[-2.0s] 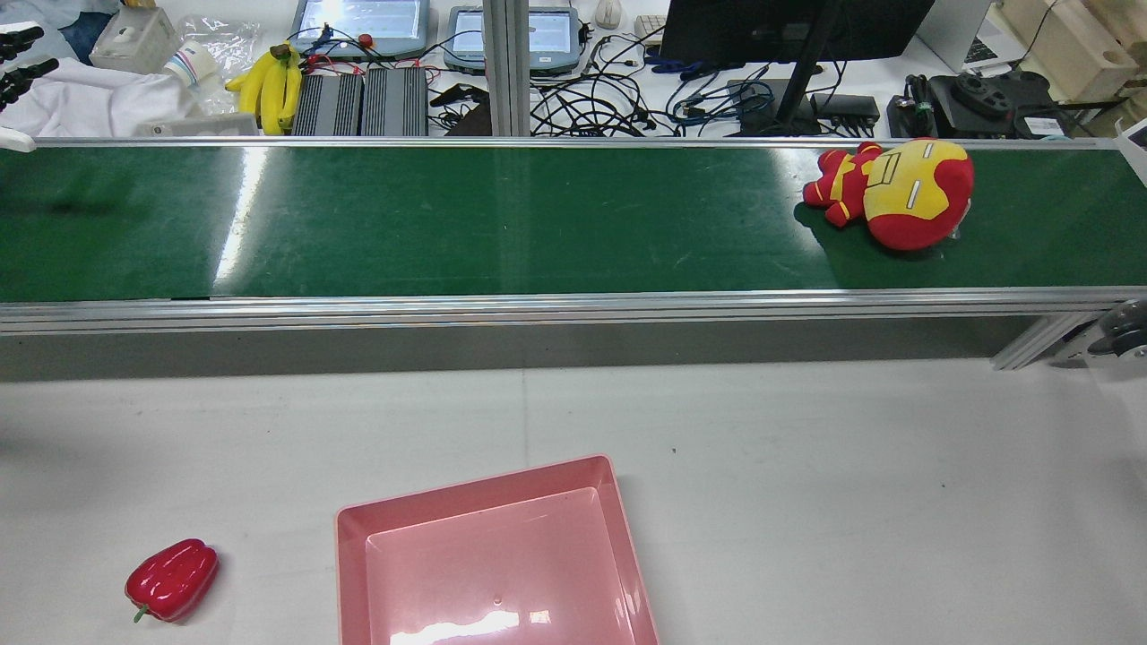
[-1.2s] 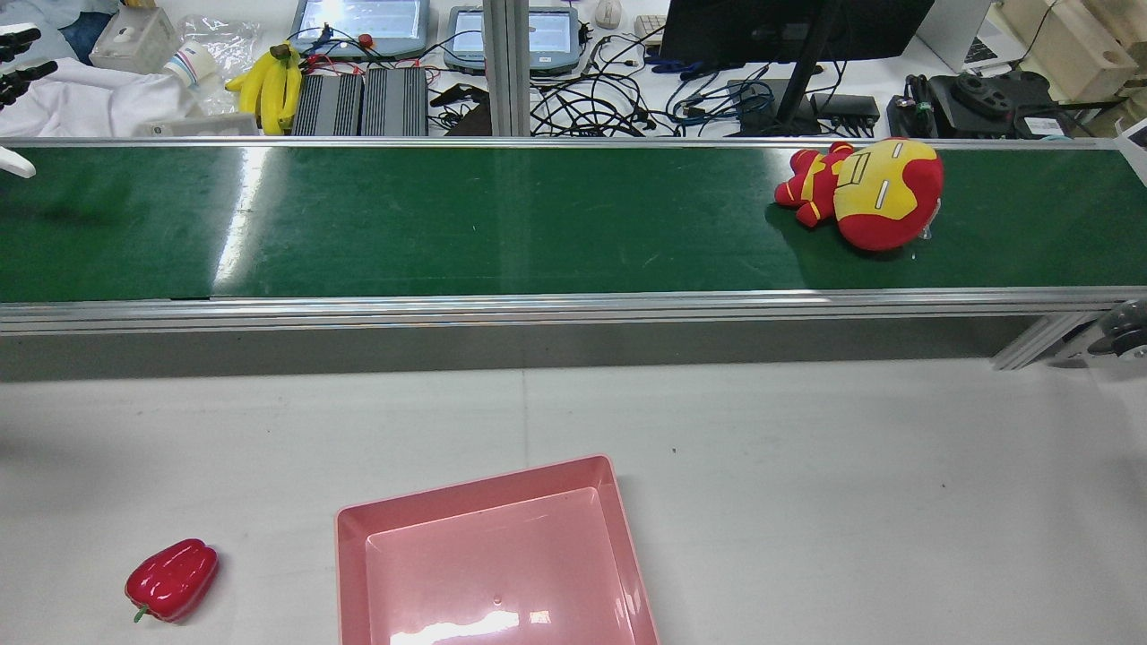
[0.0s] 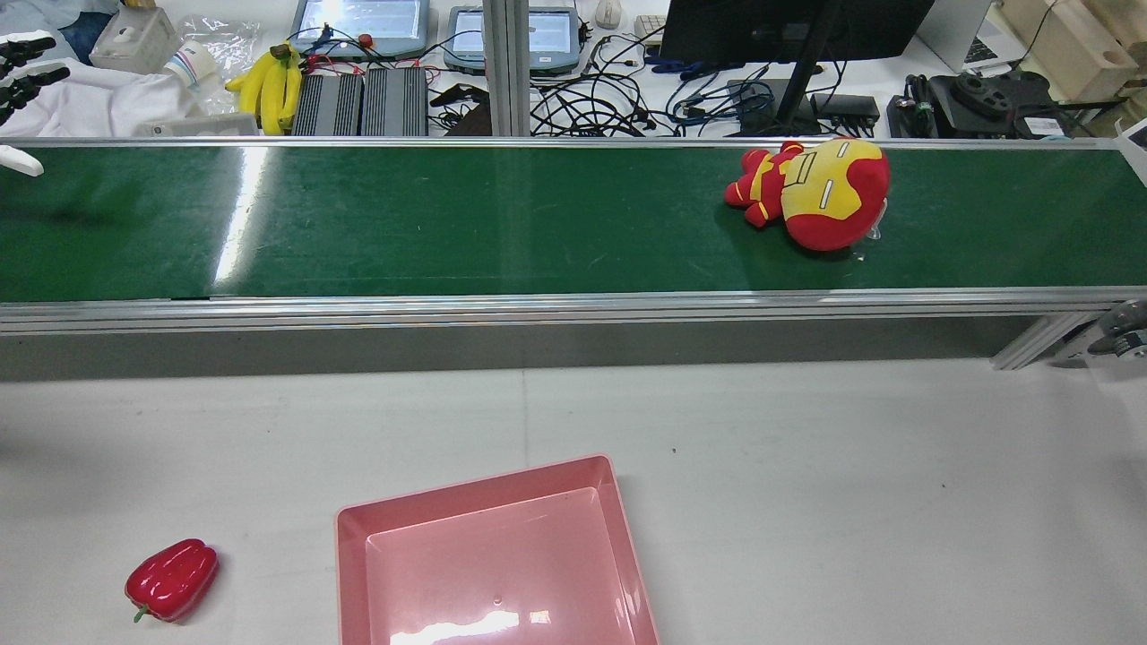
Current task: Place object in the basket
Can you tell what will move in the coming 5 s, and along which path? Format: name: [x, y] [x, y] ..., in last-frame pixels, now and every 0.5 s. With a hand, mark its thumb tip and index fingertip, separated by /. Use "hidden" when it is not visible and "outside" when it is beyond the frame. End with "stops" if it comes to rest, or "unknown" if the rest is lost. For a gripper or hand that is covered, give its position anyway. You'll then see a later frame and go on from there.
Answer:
red and yellow Iron Man plush toy: [817, 192] [797, 192] [776, 192] [756, 192] [734, 192] [711, 192] [689, 192] [668, 192] [647, 192] [625, 192] [603, 192]

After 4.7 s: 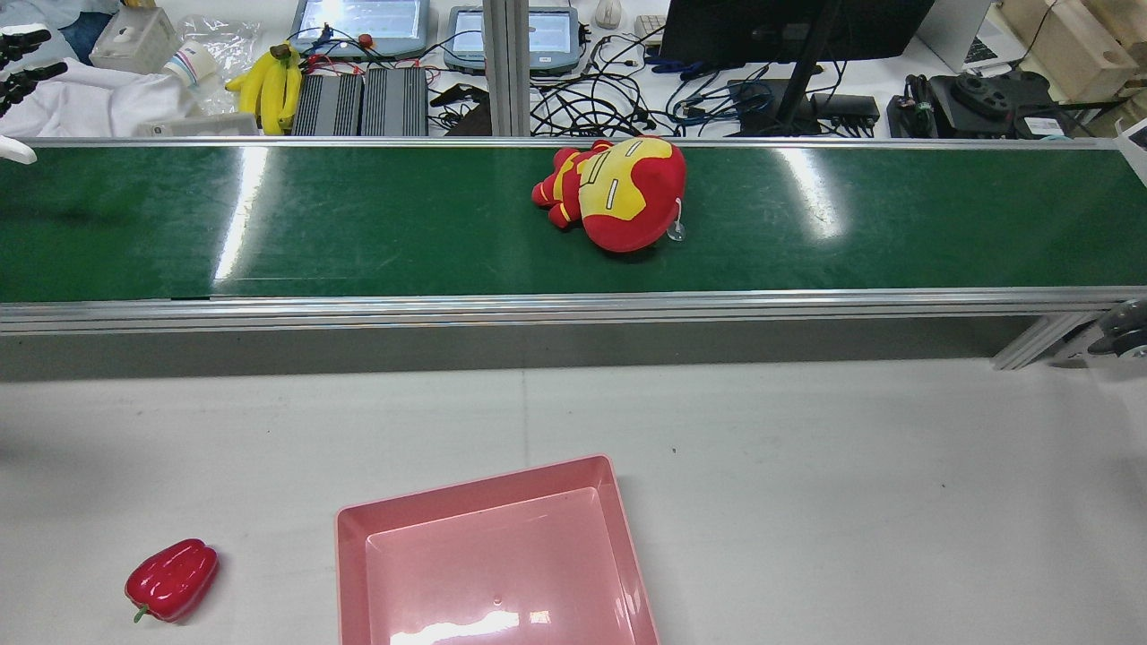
red and yellow Iron Man plush toy: [617, 192] [595, 192] [573, 192] [551, 192] [528, 192] [506, 192] [483, 192] [461, 192] [438, 192] [415, 192] [392, 192]

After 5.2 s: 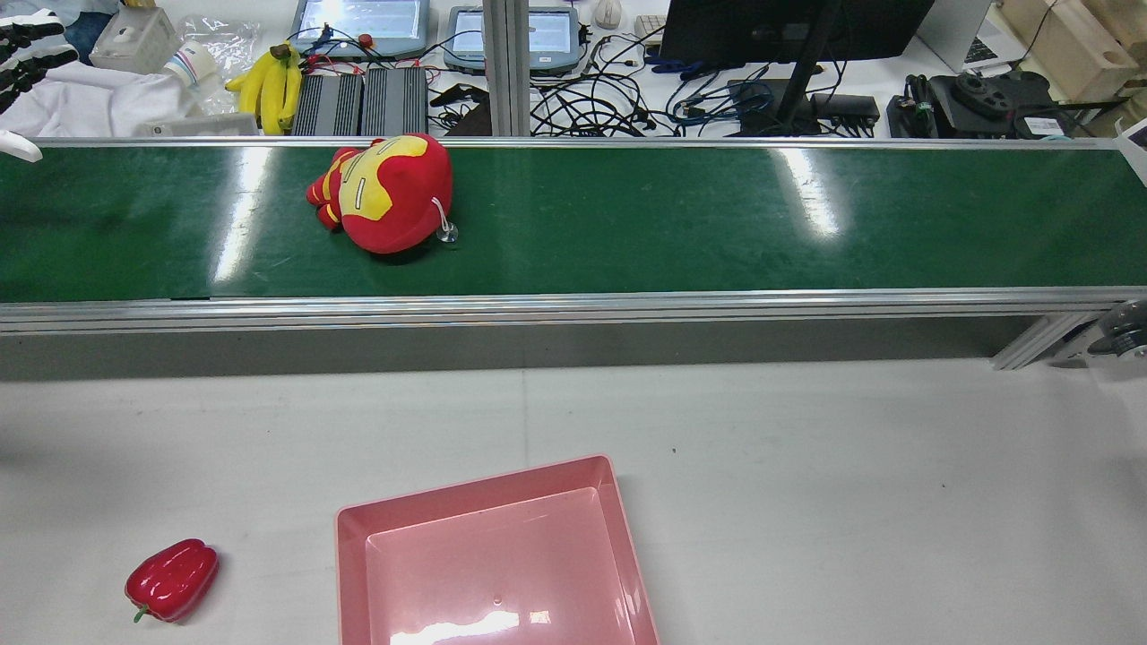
red and yellow Iron Man plush toy: [384, 192] [362, 192] [338, 192] [316, 192] [293, 192] [269, 192] [245, 192] [222, 192] [202, 192] [185, 197] [174, 203]
five-fingered robot hand: [39, 156]/[61, 27] [75, 183]/[99, 57] [75, 174]/[99, 54] [76, 174]/[101, 55] [83, 179]/[108, 54] [99, 177]/[119, 52] [141, 202]/[162, 77] [168, 221]/[190, 96] [171, 229]/[193, 104] [182, 239]/[200, 117] [193, 243]/[201, 133]

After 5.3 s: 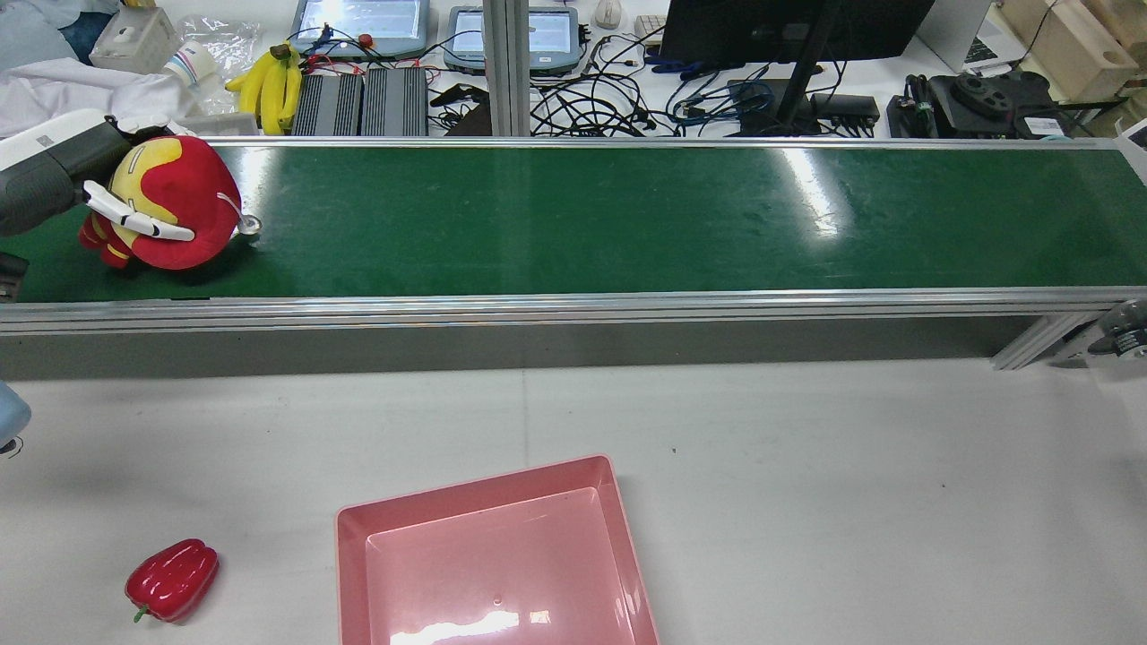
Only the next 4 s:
red and yellow Iron Man plush toy: [168, 204] [254, 310] [340, 417] [417, 509] [471, 567] [489, 575] [512, 581] [480, 586] [480, 586]
five-fingered robot hand: [192, 235]/[199, 142] [272, 345]/[297, 246] [353, 455]/[395, 351] [424, 553]/[484, 441] [471, 621]/[547, 495] [472, 626]/[542, 473] [432, 643]/[534, 468] [404, 635]/[524, 441] [324, 524]/[433, 358]

